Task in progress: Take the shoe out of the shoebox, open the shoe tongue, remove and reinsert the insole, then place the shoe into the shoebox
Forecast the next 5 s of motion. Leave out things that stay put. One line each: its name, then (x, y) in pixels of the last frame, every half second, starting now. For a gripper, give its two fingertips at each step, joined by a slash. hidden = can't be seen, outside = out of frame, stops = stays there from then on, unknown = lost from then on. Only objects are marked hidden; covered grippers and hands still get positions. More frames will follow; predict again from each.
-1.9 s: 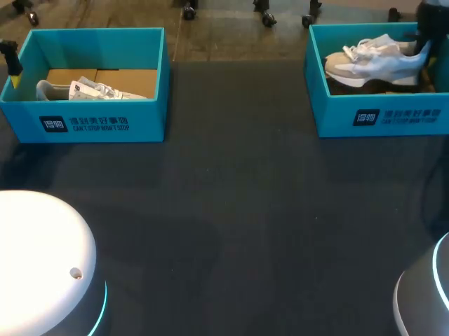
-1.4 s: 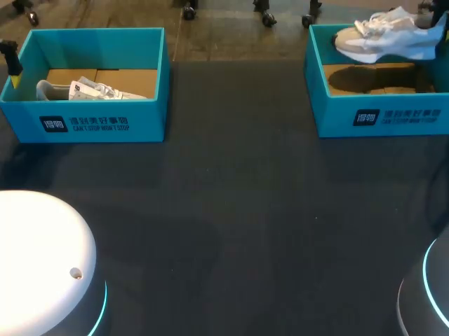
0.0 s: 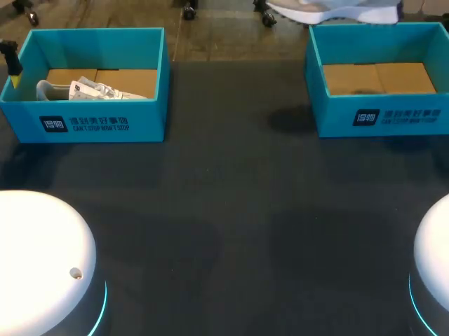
white and beige sneaker: (335, 6) (316, 34) (296, 62) (281, 90) (262, 125) (234, 162) (216, 192) (208, 214) (203, 230) (201, 237) (201, 241)
robot's right gripper: outside (378, 26)/(386, 25) (375, 50)/(383, 50) (351, 94)/(359, 95) (348, 99)/(356, 99) (295, 166)/(303, 166) (292, 174)/(299, 174) (276, 213)/(283, 213) (272, 218)/(279, 218) (268, 224)/(275, 224) (262, 227)/(273, 225)

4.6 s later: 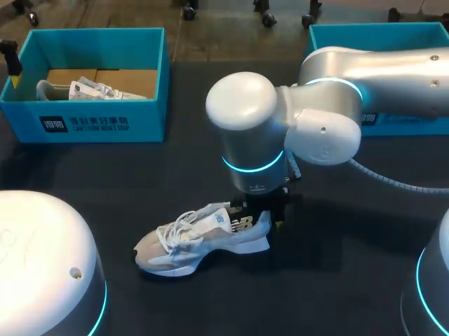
robot's right gripper: (268, 225)/(275, 224) (259, 227)/(276, 225) (247, 216)/(286, 211) (251, 195)/(293, 194) (264, 203)/(300, 191) (289, 201)/(315, 182) (316, 219)/(316, 195) (333, 225)/(314, 197) (330, 238)/(316, 208) (326, 234)/(314, 204) (313, 237)/(303, 207)

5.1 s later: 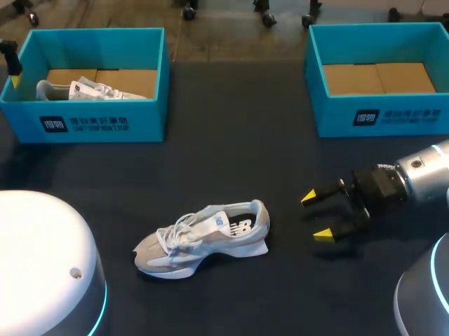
white and beige sneaker: (201, 239) (201, 239) (201, 239) (201, 239) (201, 239) (201, 239) (201, 239) (201, 239) (201, 237) (203, 234) (207, 232)
robot's right gripper: (314, 237)/(303, 207) (292, 234)/(283, 205) (277, 240)/(268, 210) (263, 244)/(254, 214) (257, 246)/(248, 216) (250, 249)/(241, 219) (247, 249)/(239, 219) (245, 250)/(238, 219) (244, 248)/(238, 220) (248, 242)/(247, 215) (248, 244)/(248, 216)

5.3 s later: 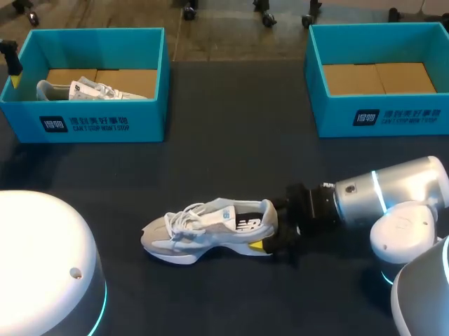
robot's left gripper: (13, 85)/outside (13, 85)/outside (20, 78)/outside (33, 92)/outside (46, 102)/(3, 118) (55, 112)/(24, 132) (102, 143)/(93, 168) (99, 147)/(105, 177) (133, 164)/(155, 183) (148, 167)/(184, 178) (162, 191)/(204, 191)

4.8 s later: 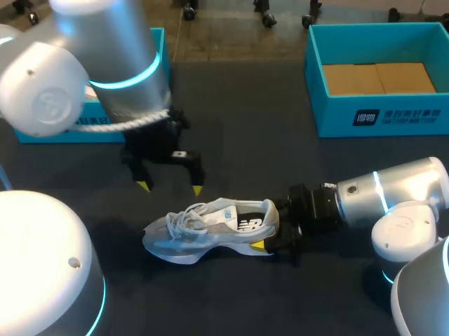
robot's left gripper: (153, 187)/(194, 190) (167, 201)/(210, 200) (188, 211)/(230, 206) (206, 215)/(245, 210) (200, 217)/(237, 217) (202, 218)/(233, 219) (209, 216)/(223, 216) (201, 206)/(201, 206) (163, 214)/(163, 214) (158, 226)/(159, 226) (145, 213)/(170, 210)

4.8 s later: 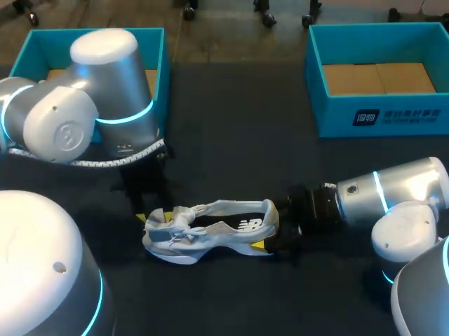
robot's left gripper: (151, 221)/(165, 220) (152, 196)/(182, 194) (179, 180)/(190, 184) (201, 180)/(201, 180) (209, 185)/(209, 185) (228, 202)/(228, 202) (237, 209)/(237, 209) (243, 207)/(243, 207) (239, 223)/(239, 223) (228, 236)/(228, 236) (223, 241)/(223, 241)

